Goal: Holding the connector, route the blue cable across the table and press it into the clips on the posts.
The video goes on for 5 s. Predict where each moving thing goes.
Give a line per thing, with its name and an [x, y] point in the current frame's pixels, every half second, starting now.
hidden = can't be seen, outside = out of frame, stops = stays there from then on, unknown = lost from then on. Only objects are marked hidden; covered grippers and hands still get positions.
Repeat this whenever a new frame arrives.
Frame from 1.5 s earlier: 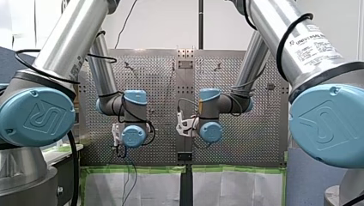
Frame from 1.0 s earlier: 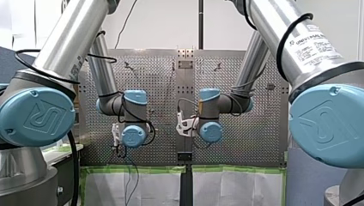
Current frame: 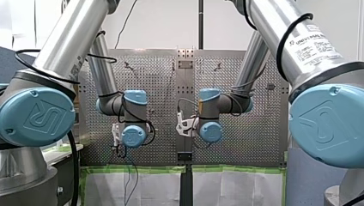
blue cable: [129, 179] [129, 179] [129, 179] [129, 179] [128, 179] [129, 179] [127, 180] [126, 182] [125, 183] [124, 180] [121, 173]
robot's left gripper: [148, 124] [148, 124] [148, 124] [148, 124] [148, 124] [148, 124] [148, 124] [139, 137] [138, 139] [138, 126] [129, 107]
robot's right gripper: [194, 123] [194, 123] [194, 123] [194, 123] [194, 123] [192, 128] [192, 136] [192, 136] [192, 136] [182, 113] [179, 88]

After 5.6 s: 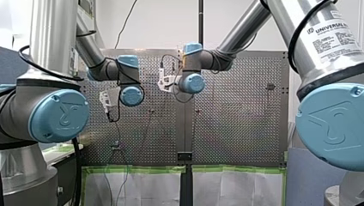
blue cable: [119, 166] [121, 158] [108, 151] [100, 148] [98, 149] [99, 150] [99, 151] [98, 151] [99, 151] [107, 150] [116, 149]
robot's left gripper: [129, 90] [124, 75] [116, 59] [115, 60] [116, 61] [116, 62] [116, 66] [116, 71] [113, 74] [115, 71] [119, 72]
robot's right gripper: [172, 85] [167, 79] [161, 70] [157, 62] [157, 66] [159, 66] [161, 66] [162, 63] [162, 64] stops

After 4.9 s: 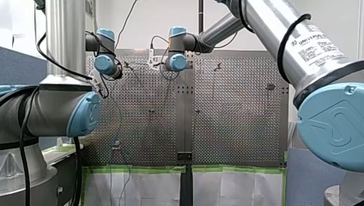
blue cable: [115, 149] [118, 148] [111, 145] [112, 145] [117, 147] [113, 148] [109, 148] [105, 149] [106, 149] [109, 150] [113, 150]
robot's left gripper: [119, 72] [120, 65] [128, 63] [132, 59] [135, 63] [135, 65] [135, 68] [135, 81] [137, 95] [140, 107] [140, 111]
robot's right gripper: [161, 66] [163, 67] [163, 67] [163, 67] [163, 68] [163, 68] [163, 69] [163, 84] [166, 97] [168, 104] [170, 110]

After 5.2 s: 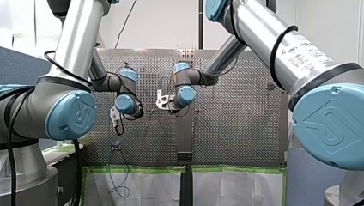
blue cable: [115, 150] [115, 148] [122, 146] [123, 145] [122, 144] [122, 142] [123, 140] [128, 137] [131, 136] [128, 136] [127, 137]
robot's left gripper: [141, 111] [140, 112] [141, 114] [139, 113] [139, 117] [140, 114] [148, 112] [162, 107] [166, 105] [165, 108] [162, 109]
robot's right gripper: [171, 110] [174, 109] [180, 109] [181, 108] [181, 108] [180, 108] [181, 108] [183, 107] stops

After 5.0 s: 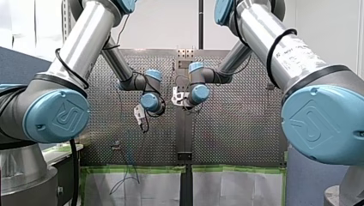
blue cable: [127, 137] [129, 137] [125, 127] [123, 118] [123, 112] [123, 108] [124, 107] stops
robot's left gripper: [162, 109] [161, 109] [161, 99] [161, 84] [159, 65] [161, 65] [164, 69] [164, 72] [163, 64] stops
robot's right gripper: [185, 106] [184, 105] [185, 93] [188, 76] [192, 54] [194, 55] [196, 61] [202, 63] [200, 62] [204, 61] [208, 67]

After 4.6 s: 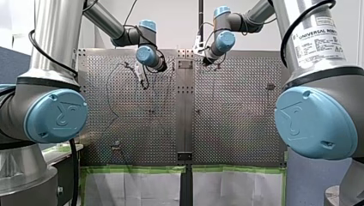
robot's left gripper: [165, 66] [165, 65] [166, 70] [164, 73] [160, 77] [163, 75] [168, 58] [177, 54] [183, 53] [187, 57] [186, 62]
robot's right gripper: [205, 62] [208, 68] [212, 68] [213, 68] [212, 68] [210, 64] stops

